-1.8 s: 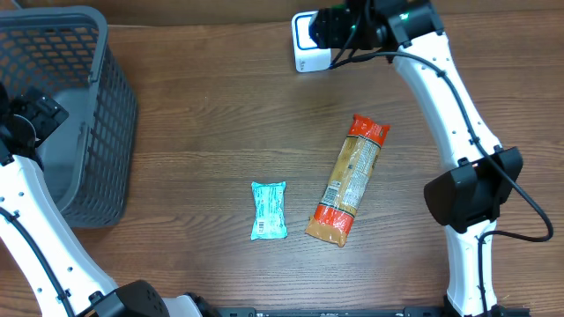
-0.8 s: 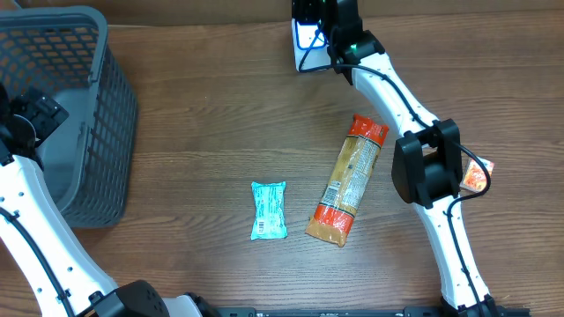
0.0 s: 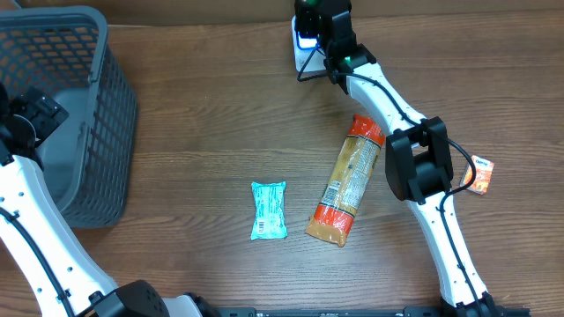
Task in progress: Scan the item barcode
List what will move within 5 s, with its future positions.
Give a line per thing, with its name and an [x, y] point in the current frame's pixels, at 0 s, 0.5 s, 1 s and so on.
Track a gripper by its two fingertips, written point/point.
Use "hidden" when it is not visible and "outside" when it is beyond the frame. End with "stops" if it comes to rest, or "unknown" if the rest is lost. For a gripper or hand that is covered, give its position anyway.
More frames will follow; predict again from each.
green-lidded jar: [308, 11] [367, 43] [426, 76] [460, 115] [458, 144] stops
robot's right gripper: [300, 1]/[324, 2] [308, 6]/[333, 8] [434, 33]/[470, 40] [447, 128]/[476, 136] [436, 145]/[478, 157] [445, 114]/[491, 127] [391, 114]/[437, 121] [356, 155]/[396, 164] [345, 173]/[381, 186] [344, 163]/[379, 179] [342, 163]/[376, 179]

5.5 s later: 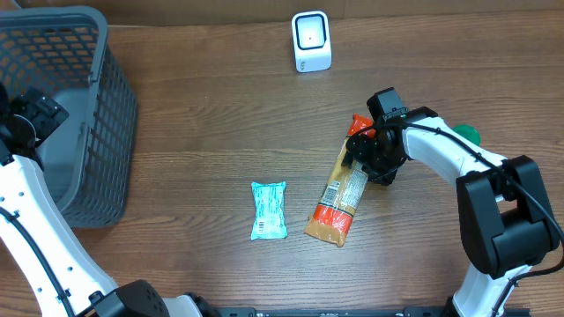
spaghetti pack with red ends: [347, 180] [341, 175] [350, 160] [353, 141] [351, 131] [330, 94] [309, 58] [301, 16] [299, 2] [299, 5] [311, 23]
robot's right gripper: [344, 166]/[368, 179] [349, 167]/[353, 169] [352, 157]/[356, 157] [353, 135]/[358, 135] [355, 118]/[359, 117] [364, 35]/[369, 32] [319, 65]/[322, 60] [293, 14]/[295, 9] outside [292, 5]/[295, 2] [293, 17]/[295, 13]

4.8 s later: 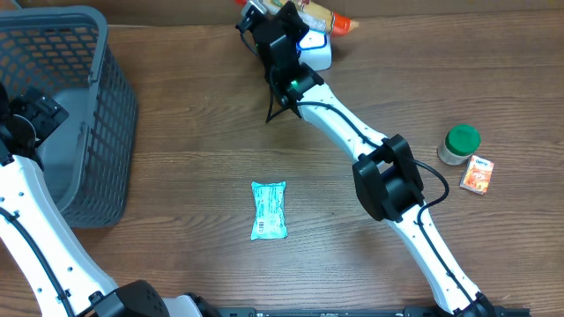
spaghetti pack with red ends: [295, 8] [342, 54] [370, 93] [392, 130] [414, 167] stops
robot's right gripper: [289, 8]/[291, 5] [332, 30]/[336, 25] [385, 116]/[390, 114] [404, 151]/[418, 150] [393, 134]/[422, 132] [326, 156]/[353, 151] [294, 199]/[321, 192] [277, 201]/[303, 194] [271, 205]/[296, 201] [273, 204]/[291, 203] [273, 205]/[280, 204]

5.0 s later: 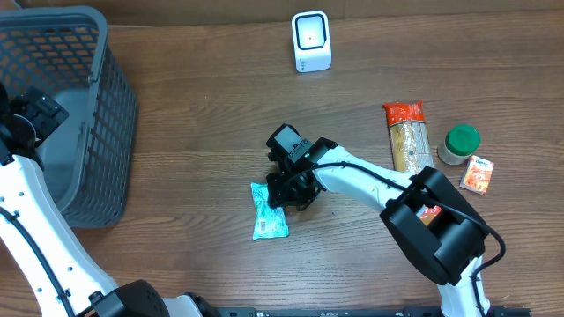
teal snack packet: [270, 210] [288, 195] [303, 184] [312, 185] [317, 184] [318, 181] [320, 179] hidden hidden hidden [328, 11]
robot's right gripper: [273, 205]/[280, 204] [281, 196]/[283, 195] [318, 181]/[319, 180] [325, 179]/[326, 179] [325, 179]/[325, 179] [325, 179]/[325, 179] [327, 176]/[327, 176] [350, 149]/[351, 149] [382, 54]/[382, 54] [350, 19]/[350, 19] [329, 8]/[329, 8]

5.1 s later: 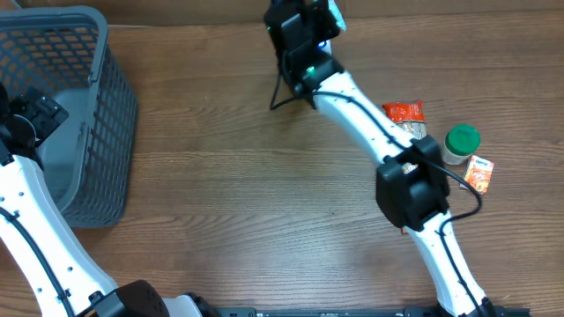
teal snack packet: [328, 11] [322, 15] [318, 21] [315, 25] [315, 20] [317, 14] [330, 87] [377, 160] [379, 166] stops
robot's right gripper: [325, 3]/[325, 3] [318, 16]/[318, 16] [318, 15]/[318, 15] [316, 22]/[316, 22] [315, 19]/[315, 19] [314, 8]/[314, 8] [326, 93]/[326, 93] [388, 150]/[388, 150] [379, 161]/[418, 150] [368, 127]/[415, 123] [361, 130]/[408, 127]

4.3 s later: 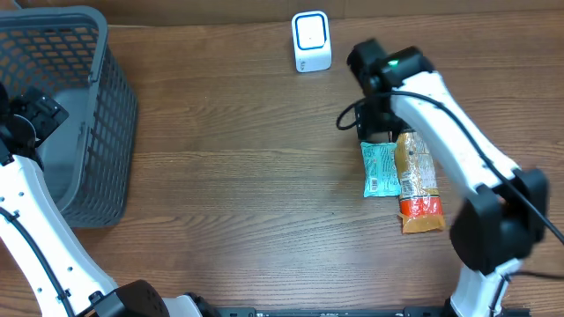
robot's right gripper: [375, 133]/[421, 126] [362, 130]/[408, 127] [361, 130]/[408, 127] [361, 129]/[408, 126] [437, 50]/[503, 59] [534, 98]/outside [514, 145]/outside [475, 165]/[527, 165] [452, 168]/[499, 171] [441, 174]/[488, 177] [436, 178]/[486, 174]

